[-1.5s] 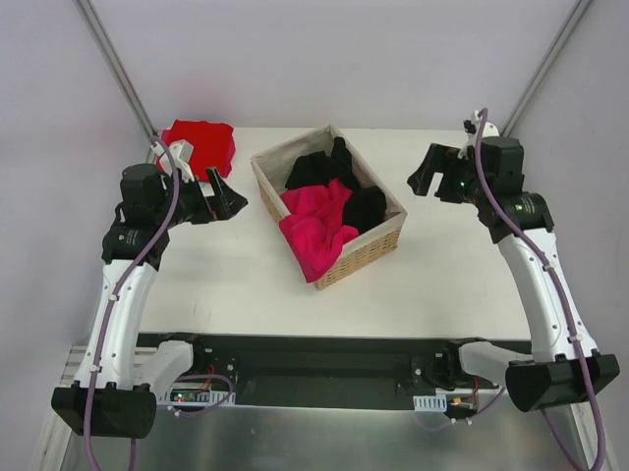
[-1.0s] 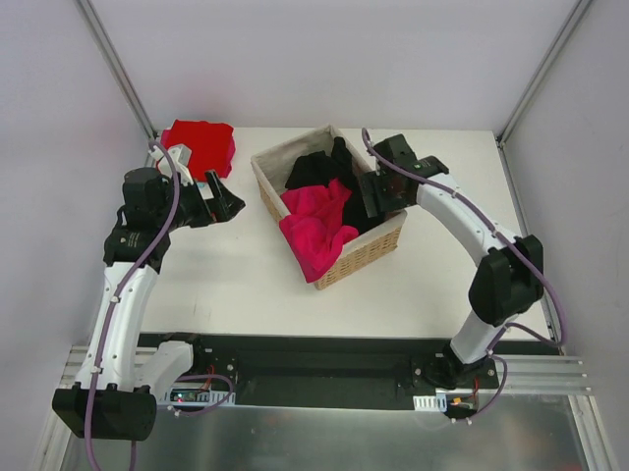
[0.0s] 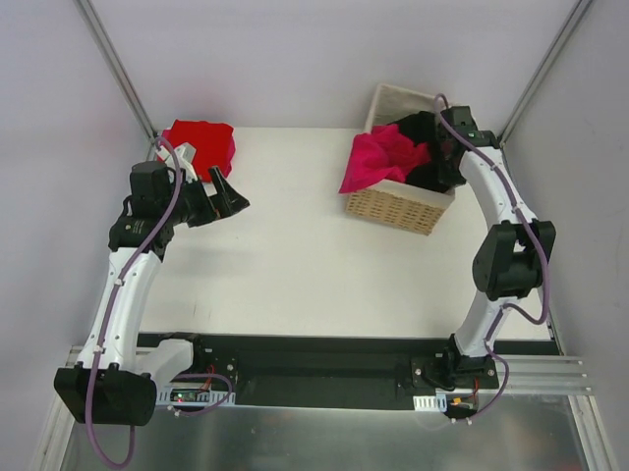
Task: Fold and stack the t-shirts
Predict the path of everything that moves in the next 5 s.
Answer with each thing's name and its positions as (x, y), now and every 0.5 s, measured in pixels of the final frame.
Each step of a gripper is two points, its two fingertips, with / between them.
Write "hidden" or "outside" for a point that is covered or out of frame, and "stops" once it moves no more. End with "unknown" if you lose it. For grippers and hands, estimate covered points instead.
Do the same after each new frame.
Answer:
wicker basket with cloth liner: (408, 160) (445, 162) (482, 164) (497, 158) (495, 157) stops
magenta t-shirt: (383, 157) (418, 161) (452, 166) (466, 165) (464, 162) (466, 160) (470, 160) (470, 160) (470, 160) (469, 161) (463, 163)
black clothing: (428, 150) (461, 151) (495, 152) (509, 144) stops
robot's left gripper: (220, 209)/(248, 201) (225, 210)/(250, 201) (234, 212)/(257, 200) (237, 213)/(258, 201) (238, 213)/(259, 200) (239, 212)/(260, 200) (268, 211)/(289, 200) (272, 207)/(294, 197) (269, 217)/(291, 209) (263, 221)/(286, 216) (260, 219)/(284, 215)
robot's right gripper: (455, 185)/(455, 185) (510, 183)/(511, 183) (550, 190)/(550, 190) (561, 165)/(564, 164) (552, 175)/(555, 174) (554, 172)/(557, 171) (542, 167)/(555, 164) (518, 155)/(550, 150) (494, 91)/(536, 88) (432, 164)/(457, 170) (443, 169)/(444, 169)

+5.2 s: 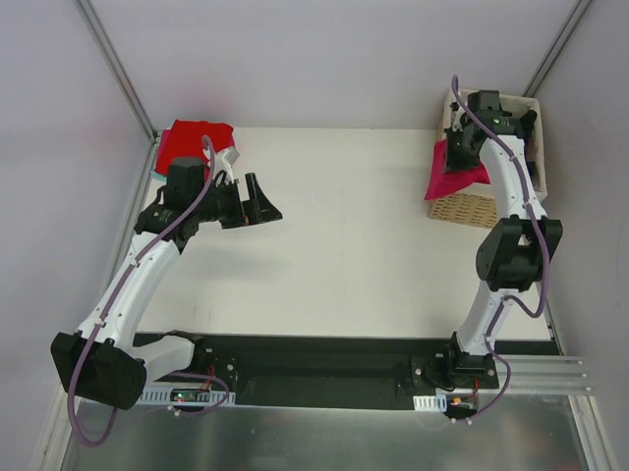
magenta t-shirt: (459, 164) (470, 165) (473, 163) (473, 162) (473, 162) (473, 161) (473, 160) (492, 128) (483, 118) (393, 167) (316, 212)
robot's left gripper: (257, 217)/(281, 214) (249, 219)/(274, 216) (247, 221)/(272, 219) (249, 222)/(273, 220) (247, 226)/(272, 224) (248, 227)/(273, 225) (249, 227)/(274, 225) (251, 226)/(275, 224) (253, 232)/(276, 230) (255, 240)/(277, 239) (254, 239)/(276, 239)
robot's right gripper: (448, 172)/(448, 172) (468, 177)/(468, 177) (470, 172)/(470, 172) (473, 150)/(493, 147) (466, 154)/(487, 151) (462, 165)/(463, 165) (480, 137)/(480, 137) outside outside outside (324, 41)/(324, 41)

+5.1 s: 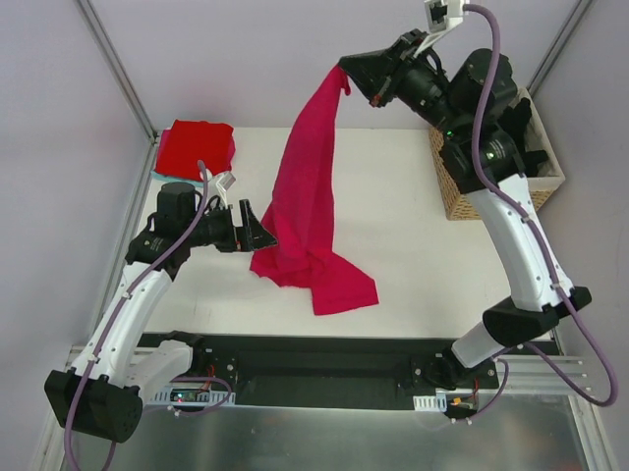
magenta t-shirt: (311, 216) (326, 232) (338, 243) (342, 246) (342, 247) (341, 250) (339, 253) (286, 226) (212, 185) (313, 219) (352, 234)
robot's left gripper: (254, 239)/(276, 239) (255, 240)/(277, 238) (256, 240)/(278, 238) (243, 226)/(269, 225) (224, 216)/(254, 217) (215, 225)/(247, 226) (212, 228)/(244, 229) (211, 230)/(243, 232) (218, 240)/(249, 240) (224, 241)/(253, 240) (231, 237)/(259, 236)
robot's right gripper: (342, 59)/(342, 59) (396, 127)/(396, 127) (431, 165)/(465, 153) (349, 190)/(379, 184) (307, 239)/(330, 235) (292, 252)/(311, 249) (286, 234)/(286, 234) (232, 150)/(232, 150) (202, 97)/(202, 97) (375, 126)/(375, 126) (360, 157)/(360, 157)

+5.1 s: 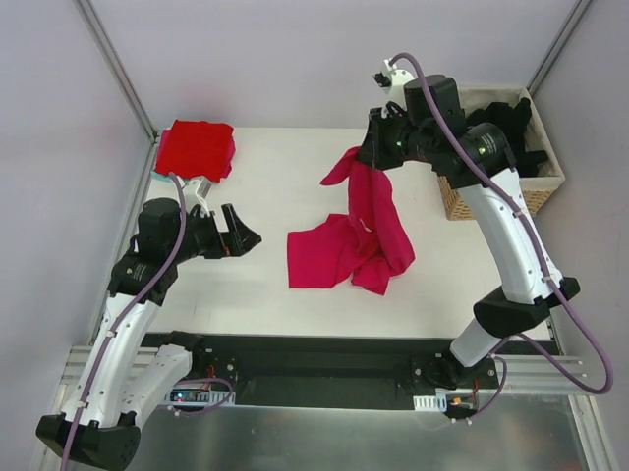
magenta t-shirt: (356, 235) (351, 247) (352, 244) (356, 237) (357, 235) (357, 232) (358, 231) (358, 230) (357, 227) (357, 224) (306, 223)
robot's left gripper: (231, 237)/(260, 236) (234, 239)/(262, 239) (236, 238)/(263, 235) (234, 232)/(262, 225) (275, 236)/(298, 234) (328, 230)/(346, 236) (342, 230)/(359, 235) (359, 218)/(375, 224) (366, 227)/(369, 227) (350, 192)/(351, 192) (282, 149)/(283, 149)
robot's right gripper: (358, 157)/(358, 157) (380, 242)/(380, 242) (358, 184)/(358, 184) (354, 133)/(385, 121) (373, 163)/(406, 152) (400, 188)/(435, 187) (418, 191)/(452, 197) (412, 195)/(446, 201) (414, 199)/(446, 205) (403, 200)/(431, 206) (396, 197)/(422, 203)

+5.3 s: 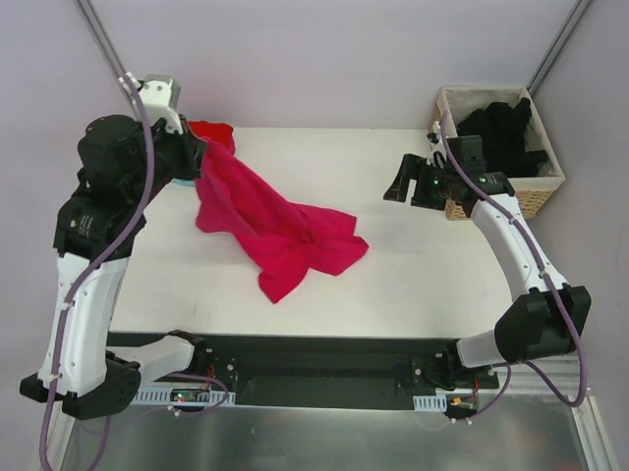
magenta t-shirt: (274, 222) (296, 235) (317, 248) (369, 278) (363, 278) (357, 267) stops
robot's left gripper: (205, 141)/(207, 141) (220, 132)/(221, 133) (366, 220)/(366, 220) (345, 193)/(346, 194) (330, 194)/(330, 194) (312, 165)/(313, 165) (295, 123)/(317, 131) (285, 192)/(295, 192) (285, 277)/(293, 277) (295, 286)/(302, 287) (298, 286)/(304, 287)
robot's right gripper: (385, 197)/(411, 202) (360, 189)/(386, 192) (366, 190)/(392, 192) (367, 191)/(393, 192) (362, 195)/(387, 197) (365, 198)/(391, 199) (367, 201)/(392, 200) (353, 201)/(378, 201) (343, 205)/(368, 204) stops

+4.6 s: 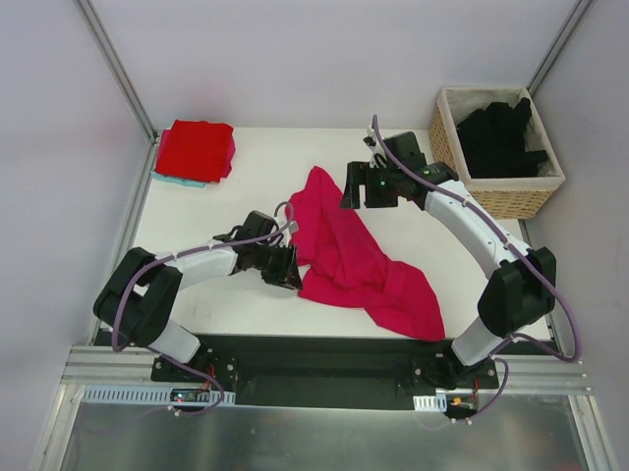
magenta t-shirt: (358, 263) (358, 263) (329, 259) (296, 257) (278, 259) (274, 260) (274, 260) (274, 260) (278, 260) (287, 260) (301, 268)
robot's left gripper: (295, 286)/(303, 286) (299, 286)/(305, 286) (286, 260)/(287, 260) (209, 217)/(210, 216) (162, 211)/(192, 192) (190, 201)/(220, 182) (195, 198)/(222, 181) (195, 197)/(222, 181) (194, 201)/(221, 185) (201, 202)/(226, 187) (209, 200)/(234, 185)
robot's right gripper: (341, 206)/(366, 205) (342, 208)/(367, 207) (345, 209)/(370, 207) (345, 206)/(370, 203) (347, 204)/(372, 200) (338, 176)/(360, 174) (348, 176)/(367, 175) (339, 171)/(355, 173) (346, 180)/(346, 180) (406, 201)/(406, 201) (417, 267)/(419, 267)

